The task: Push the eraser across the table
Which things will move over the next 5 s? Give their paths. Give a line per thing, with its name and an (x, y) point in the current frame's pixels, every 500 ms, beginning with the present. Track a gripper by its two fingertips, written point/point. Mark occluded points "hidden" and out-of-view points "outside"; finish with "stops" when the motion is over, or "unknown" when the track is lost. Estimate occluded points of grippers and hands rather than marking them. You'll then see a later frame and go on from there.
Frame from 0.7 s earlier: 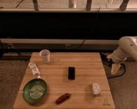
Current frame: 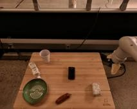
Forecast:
robot's right gripper: (111, 75)/(106, 61) (111, 75)/(106, 61) (111, 75)/(106, 61) (110, 75)/(105, 61) (109, 75)/(104, 62) (107, 75)/(102, 62) (106, 76)/(101, 62) (105, 76)/(100, 63) (104, 76)/(99, 63) (103, 77)/(98, 64) (101, 77)/(96, 64)

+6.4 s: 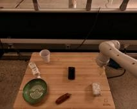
robot's right gripper: (98, 77)/(93, 64) (92, 79)/(86, 67) (88, 78)/(84, 69) (84, 74)/(83, 72) (82, 74)/(82, 74) (81, 75)/(81, 75) (80, 76)/(80, 75) (79, 76)/(79, 75) (78, 76)/(78, 75) stops

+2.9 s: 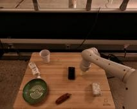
black eraser: (72, 73) (71, 73) (71, 73) (71, 73) (71, 73) (70, 73) (70, 73) (70, 73) (70, 73) (69, 73) (68, 73)
robot's right gripper: (80, 76)/(80, 75) (79, 76)/(79, 75) (78, 76)/(78, 76) (78, 75)/(78, 74) (78, 75)/(77, 75) (77, 76)/(77, 75) (76, 76)/(76, 76) (75, 76)/(75, 75) (75, 76)/(74, 75) (74, 76)/(73, 76) (72, 76)/(71, 75)

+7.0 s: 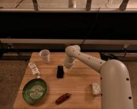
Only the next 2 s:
black eraser: (60, 72) (59, 72) (59, 72) (58, 72) (57, 72)
robot's right gripper: (65, 74)/(64, 73) (64, 74)/(63, 73) (64, 73)/(63, 73) (62, 73)/(61, 73) (60, 73)/(59, 73)

